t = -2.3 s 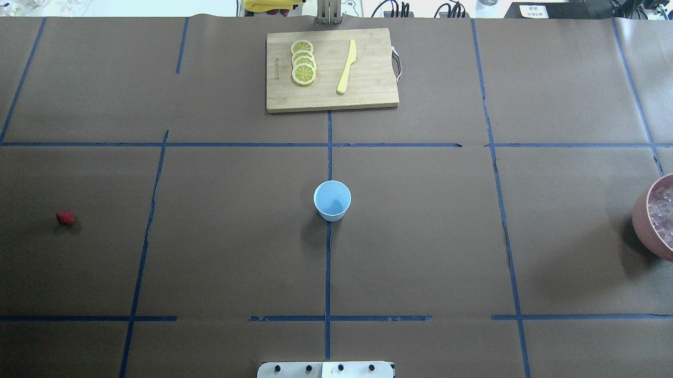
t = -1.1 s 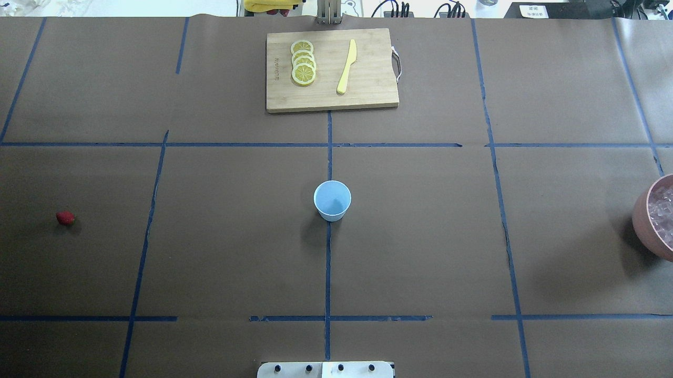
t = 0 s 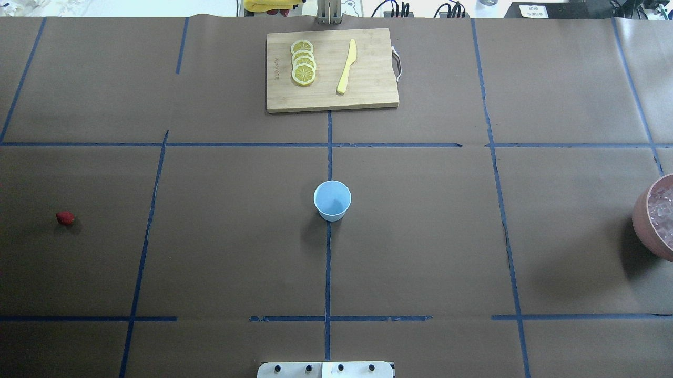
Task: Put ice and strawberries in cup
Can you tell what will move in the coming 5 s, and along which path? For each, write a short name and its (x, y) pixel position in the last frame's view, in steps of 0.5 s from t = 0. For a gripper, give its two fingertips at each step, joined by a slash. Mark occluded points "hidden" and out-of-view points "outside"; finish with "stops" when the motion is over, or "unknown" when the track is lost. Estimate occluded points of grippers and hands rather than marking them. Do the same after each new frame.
robot's right gripper: outside outside outside (670, 199)/outside (672, 205)/outside outside outside outside outside outside (594, 143)/(603, 141)

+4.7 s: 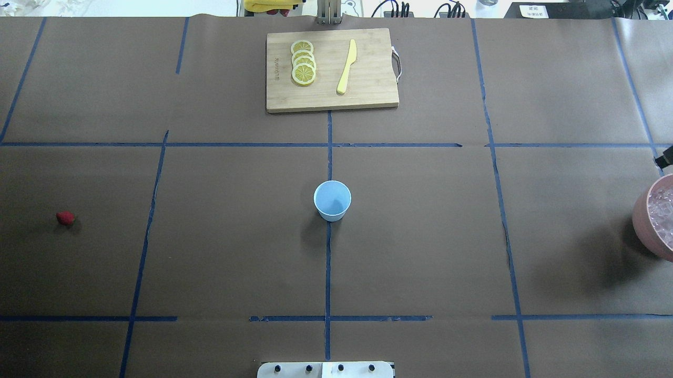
clear ice cube: hidden (472, 156) (427, 170) (357, 191) (339, 192) (333, 195) (335, 205) stops
robot's right gripper: (660, 165)/(669, 162) (534, 142)/(544, 141) (406, 176)/(416, 176) (353, 190)/(363, 190) (334, 191)/(344, 190) (326, 191)/(337, 191) (311, 188)/(349, 187) (346, 164)/(391, 164) (459, 153)/(505, 149) (574, 166)/(618, 156) (669, 192)/outside

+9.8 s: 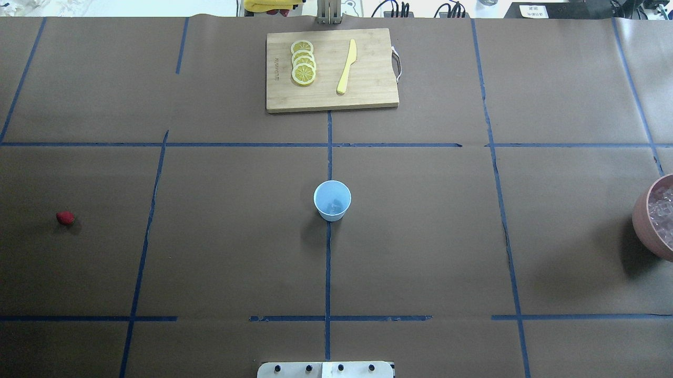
clear ice cube: hidden hidden hidden hidden hidden (575, 134) (438, 153) (340, 185) (317, 192) (325, 197) (327, 200)
robot's right gripper: outside outside outside outside outside (574, 125)/(585, 122) (428, 152)/(440, 151) (329, 186)/(341, 186) (313, 193)/(323, 192) (321, 198)/(332, 197) (324, 199)/(340, 199)

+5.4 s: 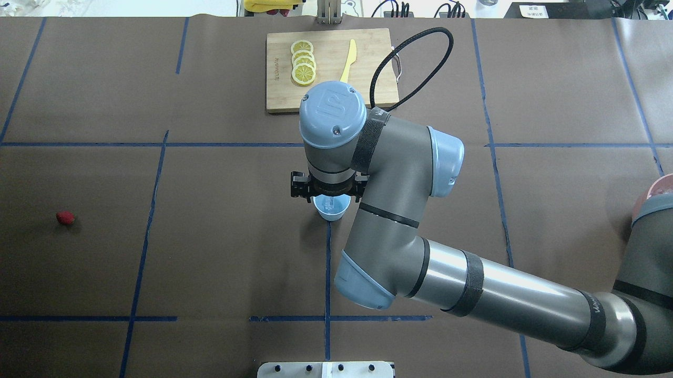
robot's right gripper: (313, 198)/(355, 197) (346, 170)/(393, 173) (456, 139)/(505, 144) (569, 148)/(616, 152) (650, 184)/outside outside outside outside outside outside outside

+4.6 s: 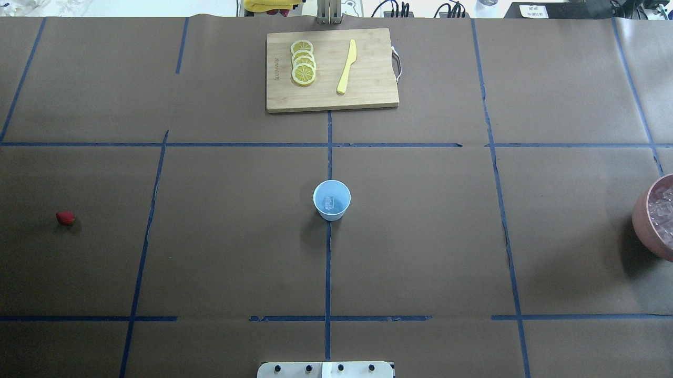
robot's right gripper: outside outside outside (672, 246)/outside (672, 246)/outside outside outside outside outside (671, 175)/outside (533, 134)/(543, 134)

